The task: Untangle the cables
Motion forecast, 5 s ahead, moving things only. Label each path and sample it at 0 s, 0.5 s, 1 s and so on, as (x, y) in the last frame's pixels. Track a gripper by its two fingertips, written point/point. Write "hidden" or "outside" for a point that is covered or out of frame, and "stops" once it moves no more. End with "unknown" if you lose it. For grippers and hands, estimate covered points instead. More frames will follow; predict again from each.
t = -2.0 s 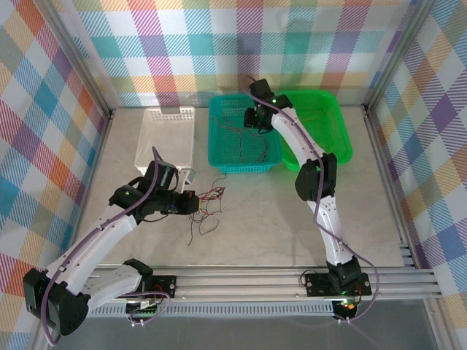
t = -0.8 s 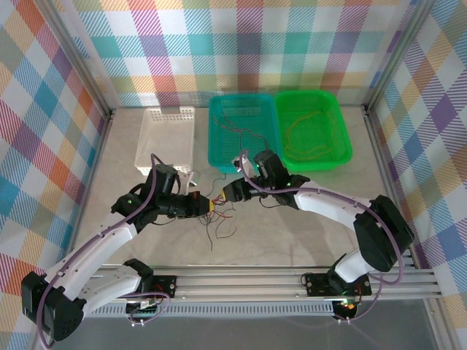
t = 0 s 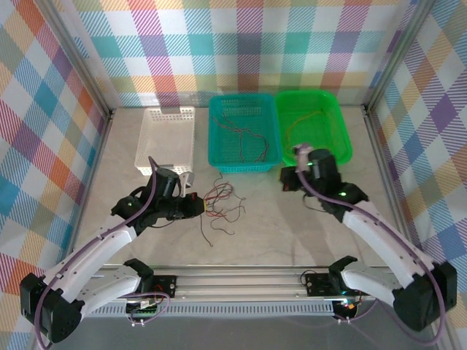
red cable: (217, 198) (210, 206) (224, 207) (231, 208) (233, 206) (235, 211) (233, 217) (232, 216) (232, 214) (232, 211) (228, 202)
black cable: (214, 211) (211, 220) (223, 222) (227, 225) (232, 225) stops
black cable: (220, 194) (216, 196) (223, 198) (223, 201) (225, 201) (224, 202) (224, 205) (225, 205) stops
black cable: (228, 214) (221, 215) (227, 214) (231, 218) (235, 220) (240, 220) (240, 225) (237, 224) (236, 222) (235, 219) (237, 215)
robot's left gripper: (204, 206)/(204, 206) (199, 214)/(199, 214) (217, 214)/(217, 214) (224, 216)/(224, 216) (220, 214)/(228, 215) (214, 208)/(229, 210) (223, 203)/(228, 204) (226, 204)/(226, 204) (231, 199)/(231, 199) stops
robot's right gripper: (279, 172)/(279, 172) (300, 174)/(301, 174) (244, 194)/(253, 193) (232, 196)/(240, 196) (236, 190)/(237, 190) (235, 196)/(235, 196) (234, 203)/(234, 202) (244, 192)/(251, 189) (235, 205)/(240, 202) (232, 204)/(239, 201) (235, 196)/(235, 195)

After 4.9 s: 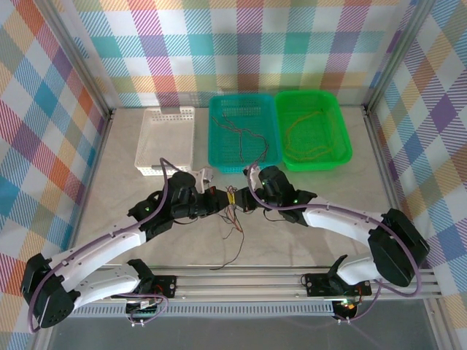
red cable: (232, 209) (210, 178) (222, 144) (244, 119) (249, 134) (253, 142) stops
black cable: (233, 225) (241, 228) (254, 225) (264, 222) (272, 209) (272, 199) (264, 197) (257, 196) (253, 199) (258, 202) (263, 205)
black cable: (227, 202) (230, 205) (234, 202) (235, 202) (253, 207) (258, 205) (253, 204) (247, 202) (241, 205) (244, 208) (247, 211)
black cable: (235, 217) (243, 210) (252, 203) (258, 204) (267, 206) (269, 206) (262, 205) (255, 204) (249, 207) (251, 212) (252, 217)
robot's left gripper: (231, 199)/(231, 199) (204, 177)/(204, 177) (211, 128)/(211, 128) (236, 104)/(236, 104) (244, 121)/(244, 120) (231, 122)/(252, 117) (236, 137)/(251, 132) (244, 177)/(250, 178) (249, 185)/(253, 188) (247, 188)/(247, 188) (238, 197)/(238, 197)
robot's right gripper: (233, 196)/(235, 195) (246, 206)/(247, 206) (264, 198)/(265, 198) (272, 196)/(273, 196) (279, 190)/(280, 190) (279, 178)/(279, 178) (266, 177)/(267, 177) (259, 176)/(259, 176) (252, 180)/(252, 179) (254, 183)/(255, 183) (269, 179)/(271, 179)

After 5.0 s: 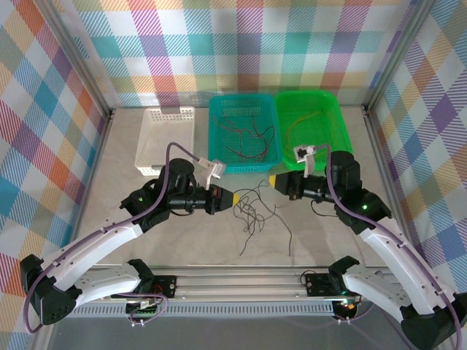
black cable: (263, 205) (244, 213) (241, 212) (255, 196) (253, 186) (247, 180) (241, 173) (234, 176) (209, 163) (175, 130) (174, 133)
black cable: (247, 211) (237, 222) (237, 222) (247, 219) (247, 216) (245, 214) (242, 211) stops
black cable: (252, 217) (240, 232) (238, 234) (240, 232) (240, 230) stops
robot's left gripper: (237, 198)/(237, 198) (233, 202)/(233, 202) (237, 199)/(237, 199) (236, 198)/(241, 200) (237, 203)/(250, 205) (230, 188)/(241, 197) (226, 171)/(237, 183) (229, 168)/(233, 170) (203, 143)/(203, 143) (166, 108)/(166, 108) (154, 94)/(154, 94)
robot's right gripper: (270, 178)/(271, 178) (261, 183)/(266, 182) (244, 196)/(249, 193) (263, 181)/(263, 181) (267, 161)/(267, 161) (270, 133)/(270, 132) (244, 153)/(244, 153) (237, 164)/(237, 164) (238, 170)/(243, 165) (245, 179)/(255, 171) (250, 193)/(260, 183)

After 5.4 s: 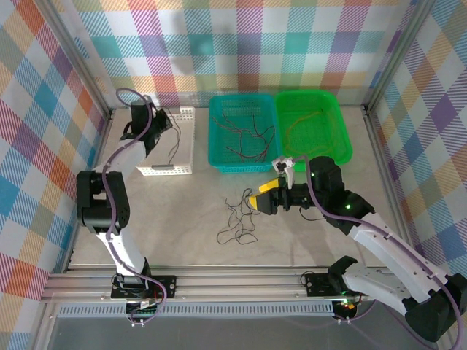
black cable: (172, 136) (179, 144) stops
black cable: (242, 209) (242, 209) (242, 209) (242, 209) (241, 210) (240, 199) (242, 191) (241, 184) (237, 182) stops
black cable: (238, 227) (238, 227) (238, 227) (238, 227) (238, 227) (246, 219) (249, 214) stops
robot's left gripper: (163, 117)/(163, 117) (161, 135)/(174, 125) (152, 127)/(167, 111) (172, 167)/(189, 155) (168, 177)/(186, 166) (186, 179)/(202, 171) (216, 177)/(226, 175) (228, 185)/(238, 186) (231, 180)/(239, 182) (236, 179)/(244, 183) (236, 167)/(244, 168)
robot's right gripper: (250, 199)/(259, 189) (251, 203)/(263, 196) (253, 212)/(268, 211) (254, 212)/(265, 211) (256, 210)/(257, 210) (257, 178)/(258, 178) (253, 162)/(253, 162) (249, 155)/(249, 155) (240, 155)/(241, 155) (236, 155)/(236, 155) (232, 161)/(233, 161)

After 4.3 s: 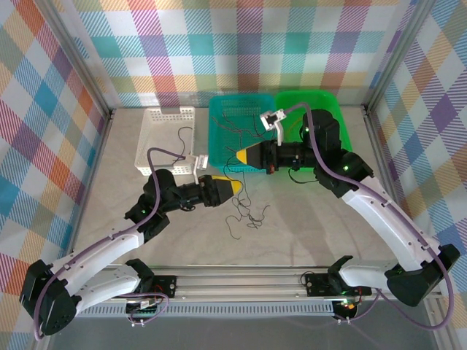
black cable: (236, 184) (237, 182) (238, 180) (231, 174) (219, 165) (216, 162) (215, 161) (214, 160) (213, 160) (191, 154) (156, 152)
black cable: (248, 217) (248, 213) (249, 210) (236, 204) (216, 196) (213, 193) (214, 191) (212, 191) (213, 192) (224, 198) (250, 202)
robot's left gripper: (233, 181)/(240, 185) (236, 170)/(246, 173) (238, 166)/(238, 166) (221, 158)/(221, 158) (211, 144)/(211, 144) (210, 145)/(210, 145) (209, 144)/(209, 144) (208, 144)/(209, 144) (209, 144)/(210, 144) (184, 130)/(184, 130) (144, 103)/(144, 103)
robot's right gripper: (238, 155)/(238, 155) (234, 161)/(234, 161) (232, 163)/(232, 163) (242, 170)/(250, 167) (239, 201)/(249, 196) (214, 203)/(224, 196) (208, 203)/(219, 195) (198, 199)/(211, 193) (201, 190)/(208, 188) (220, 199)/(220, 198) (255, 200)/(255, 200)

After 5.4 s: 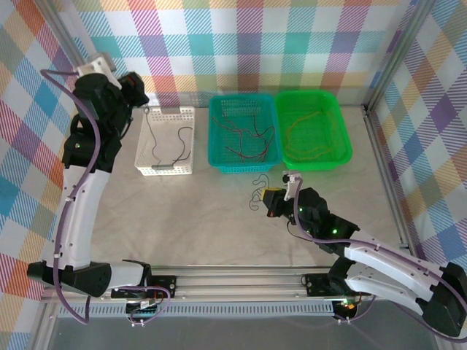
black cable: (150, 129) (156, 123) (161, 119) (167, 116) (173, 113) (176, 134) (179, 147) (178, 149) (177, 154) stops
black cable: (259, 192) (255, 192) (251, 192) (246, 192) (242, 192) (216, 167) (201, 152) (204, 156) (203, 159) stops
robot's left gripper: (133, 76)/(133, 76) (126, 41)/(126, 41) (151, 54)/(151, 54) (137, 32)/(137, 32) (150, 53)/(150, 53) (166, 124)/(166, 124) (160, 136)/(173, 126) (156, 140)/(172, 127) (159, 167)/(177, 154) (161, 171)/(176, 155) (154, 165)/(170, 143)
robot's right gripper: (263, 190)/(264, 190) (260, 190)/(260, 190) (253, 187)/(253, 187) (249, 189)/(250, 189) (247, 187)/(247, 186) (223, 156)/(223, 156) (206, 138)/(207, 138) (208, 137)/(209, 136) (206, 143)/(207, 143) stops

